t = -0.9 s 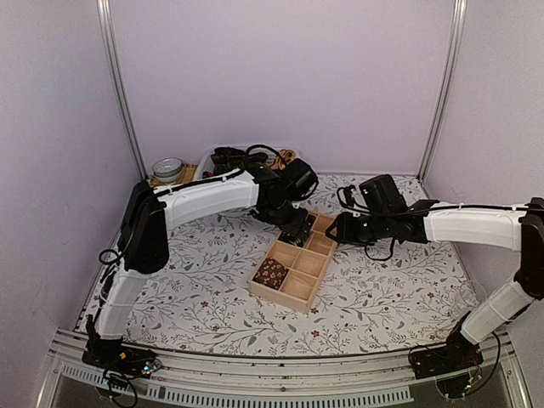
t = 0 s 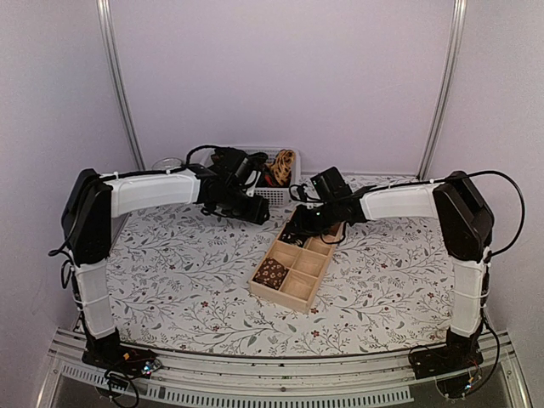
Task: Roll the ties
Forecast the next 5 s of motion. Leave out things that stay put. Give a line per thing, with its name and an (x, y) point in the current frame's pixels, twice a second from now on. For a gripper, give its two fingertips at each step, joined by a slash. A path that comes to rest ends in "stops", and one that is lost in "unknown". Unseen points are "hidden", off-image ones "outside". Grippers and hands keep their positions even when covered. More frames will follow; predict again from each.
robot's left gripper: (249, 214)/(268, 218) (251, 213)/(270, 217) (250, 213)/(277, 219) (266, 225)/(290, 231) (272, 226)/(292, 231) (279, 227)/(294, 231) (281, 228)/(293, 230) (282, 228)/(293, 230) (281, 229)/(293, 231) (271, 215)/(294, 218) (274, 201)/(295, 204)
robot's right gripper: (288, 229)/(293, 230) (291, 228)/(296, 229) (290, 220)/(299, 222) (316, 238)/(321, 239) (319, 238)/(321, 238) (315, 238)/(316, 238) (314, 240)/(315, 240) (310, 240)/(312, 240) (298, 231)/(300, 232) (297, 229)/(305, 230) (302, 212)/(306, 213)

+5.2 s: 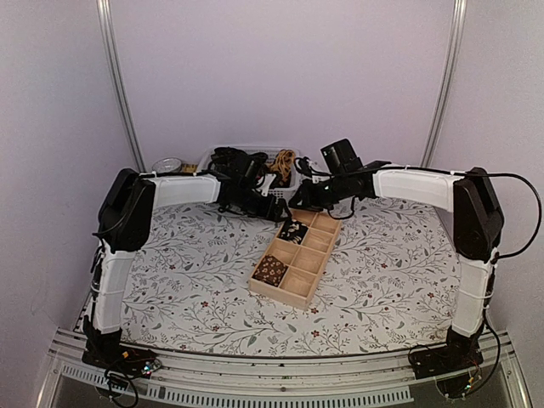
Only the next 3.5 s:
robot's left gripper: (271, 214)/(290, 217) (271, 218)/(287, 220) (273, 219)/(288, 221) (256, 185)/(280, 188) (178, 161)/(206, 160) (133, 215)/(163, 217) (122, 217)/(150, 217) (124, 211)/(152, 212)
robot's right gripper: (290, 206)/(293, 206) (288, 216)/(291, 217) (292, 226)/(295, 226) (288, 216)/(295, 217) (361, 166)/(385, 175) (410, 225)/(437, 231) (415, 218)/(442, 222) (417, 206)/(444, 211)

